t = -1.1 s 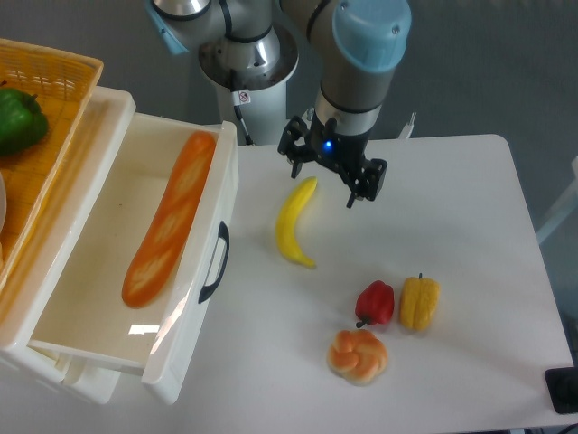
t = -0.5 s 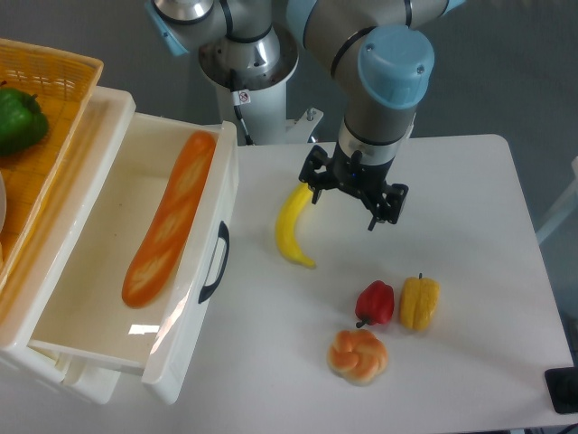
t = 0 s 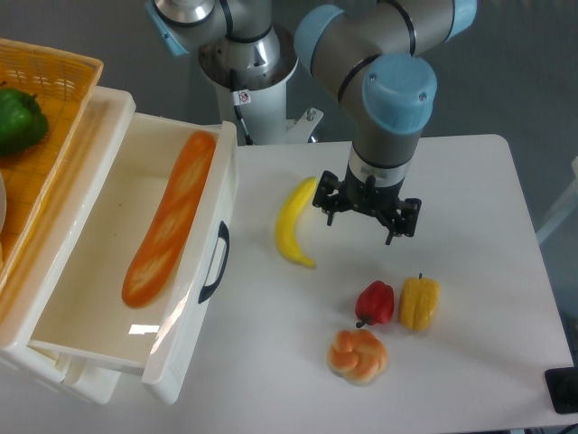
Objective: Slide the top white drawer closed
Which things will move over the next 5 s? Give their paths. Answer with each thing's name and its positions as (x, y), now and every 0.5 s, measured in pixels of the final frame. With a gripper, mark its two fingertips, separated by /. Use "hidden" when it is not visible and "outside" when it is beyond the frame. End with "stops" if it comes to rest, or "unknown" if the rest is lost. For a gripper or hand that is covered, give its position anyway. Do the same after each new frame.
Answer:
top white drawer with black handle: (142, 253) (142, 253) (142, 253) (142, 253) (142, 253) (142, 253) (142, 253) (137, 254) (125, 254) (107, 250) (90, 244)
orange-brown baguette: (169, 219) (169, 219) (169, 219) (169, 219) (169, 219) (169, 219) (169, 219) (164, 220) (150, 219) (128, 214) (106, 208)
gripper: (382, 241)/(328, 223) (387, 254)/(333, 245) (349, 276)/(297, 265) (316, 290)/(264, 276) (306, 291)/(255, 277) (300, 294)/(249, 279) (294, 296)/(243, 280) (289, 297)/(238, 281) (275, 297)/(224, 279) (252, 298)/(201, 278) (224, 298)/(175, 275)

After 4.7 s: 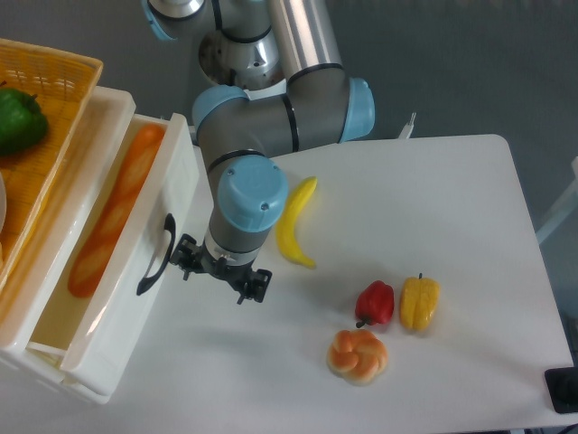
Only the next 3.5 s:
top white drawer with black handle: (98, 247) (83, 242) (77, 241) (72, 239) stops
orange-brown baguette: (117, 211) (98, 206) (90, 204) hidden hidden hidden hidden hidden
gripper: (239, 298)/(189, 276) (219, 297)/(170, 273) (210, 297)/(162, 272) (205, 296)/(157, 270) (202, 296)/(154, 270) (207, 297)/(158, 271) (262, 302)/(212, 277) (376, 277)/(328, 246)

